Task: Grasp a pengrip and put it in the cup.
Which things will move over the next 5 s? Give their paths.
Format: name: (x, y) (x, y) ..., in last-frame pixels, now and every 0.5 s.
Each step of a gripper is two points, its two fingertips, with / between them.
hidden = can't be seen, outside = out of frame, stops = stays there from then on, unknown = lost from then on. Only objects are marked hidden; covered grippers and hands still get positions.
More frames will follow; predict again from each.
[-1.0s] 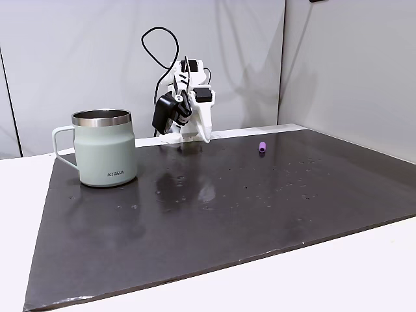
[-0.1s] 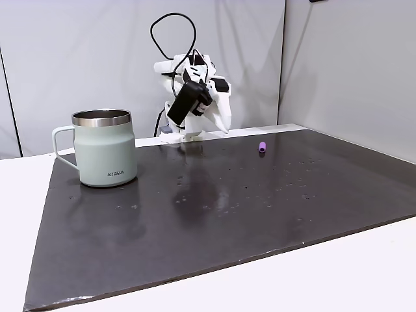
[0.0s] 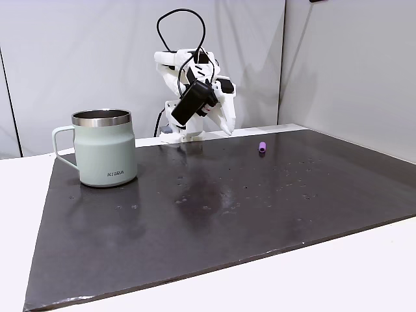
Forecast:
purple pen grip: (262, 148) (262, 148) (262, 148) (262, 148) (258, 147) (233, 134) (203, 120) (146, 92) (105, 98) (103, 99) hidden
white robot gripper: (230, 135)/(232, 133) (249, 139)/(263, 135) (246, 145)/(270, 143) (252, 150)/(275, 149) (254, 150)/(263, 149) (230, 138)/(237, 136) (200, 123)/(208, 122) (144, 94)/(150, 95) (105, 101)/(109, 101) (103, 103)/(113, 103) (105, 107)/(122, 103)

